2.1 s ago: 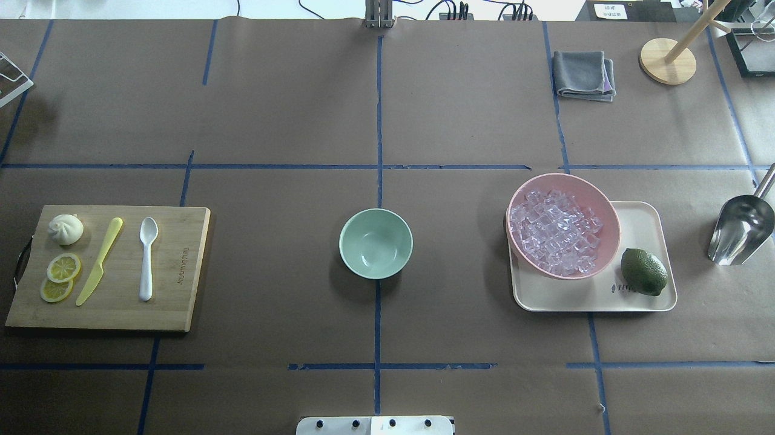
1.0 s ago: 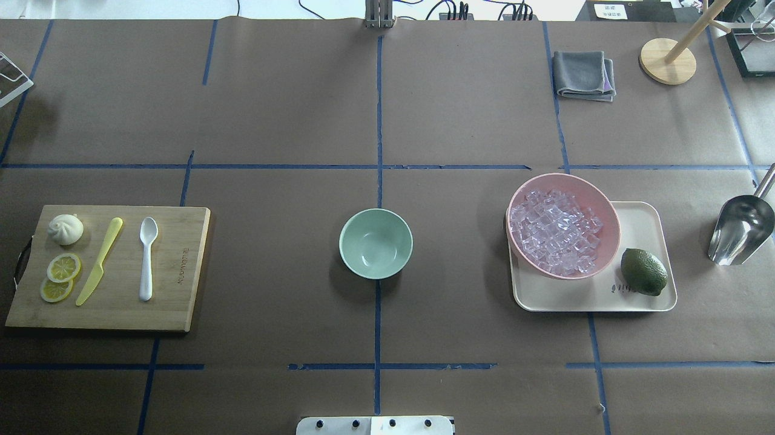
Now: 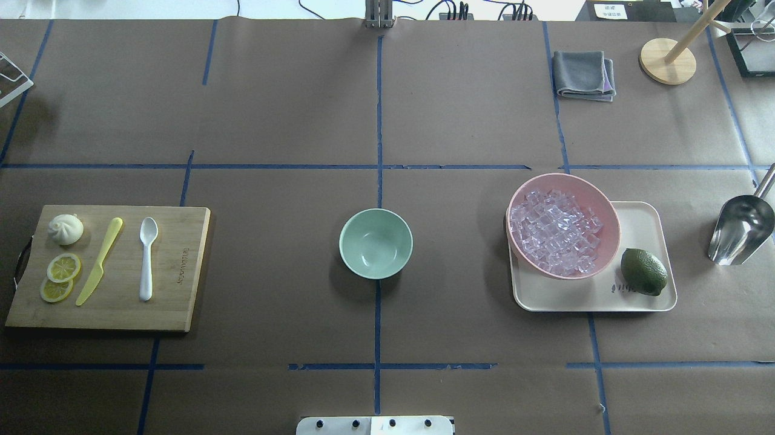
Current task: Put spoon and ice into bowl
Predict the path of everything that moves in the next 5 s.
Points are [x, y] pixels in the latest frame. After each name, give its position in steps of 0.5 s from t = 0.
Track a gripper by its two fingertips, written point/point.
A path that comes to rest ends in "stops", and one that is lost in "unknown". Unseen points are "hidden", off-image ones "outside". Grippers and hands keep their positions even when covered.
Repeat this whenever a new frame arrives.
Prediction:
white plastic spoon: [148, 255] [148, 255] [148, 255] [148, 255] [148, 255] [148, 255] [149, 256] [150, 251] [168, 245] [248, 233] [327, 222]
robot's left gripper: outside outside/[7, 191] [70, 231]/[115, 224] [111, 255]/[155, 250] [118, 263]/[163, 259] [127, 272]/[168, 269] [143, 270]/[157, 269] [144, 266]/[154, 266] [161, 256]/[172, 255] [253, 241]/[263, 242] [330, 228]/[340, 231]

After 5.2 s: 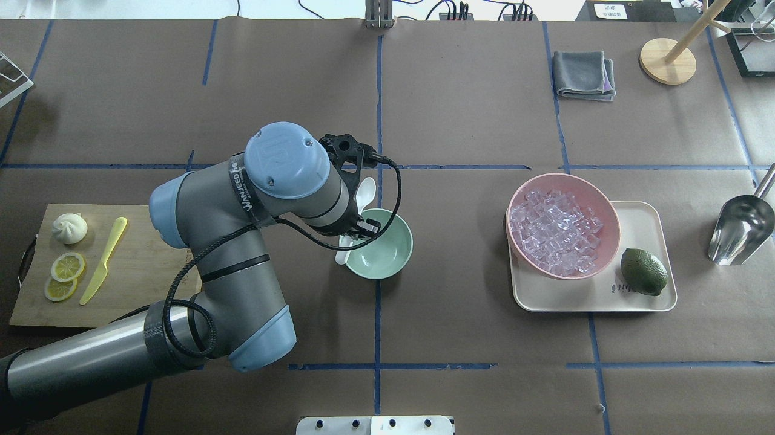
white plastic spoon: [356, 217] [366, 238] [368, 259] stops
robot's left gripper: [345, 231]/[354, 234] [356, 250]/[365, 253] [342, 248]/[379, 262] [283, 229]/[327, 247] [137, 186]/[180, 208] outside outside outside outside outside outside
robot's right gripper: outside outside outside outside outside [742, 172]/outside [665, 186]/[711, 183] [590, 203]/[637, 196] [542, 228]/[584, 209] [554, 231]/[583, 200] [557, 233]/[582, 204]

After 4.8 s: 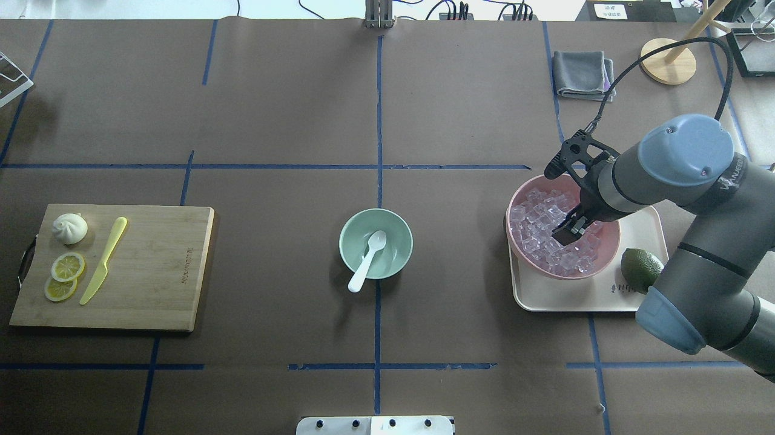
clear ice cube: [562, 237] [562, 237] [562, 237] [562, 237] [547, 222] [477, 212] [382, 231] hidden hidden hidden [387, 253]
robot's right gripper: [557, 233]/[583, 202] [557, 233]/[579, 206] [559, 233]/[574, 214] [562, 228]/[569, 219] [553, 220]/[564, 216] [491, 223]/[505, 224] [406, 244]/[419, 247] [366, 251]/[379, 254] [365, 256]/[379, 259] [347, 251]/[392, 258] [368, 211]/[416, 216]

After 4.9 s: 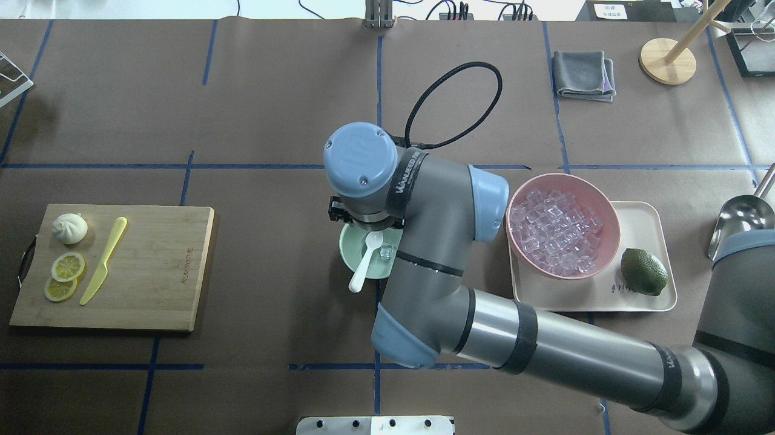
robot's right gripper: [358, 222]/[406, 228] [442, 163]/[491, 162] [603, 128]/[650, 115] [756, 155]/outside outside outside outside outside outside outside outside

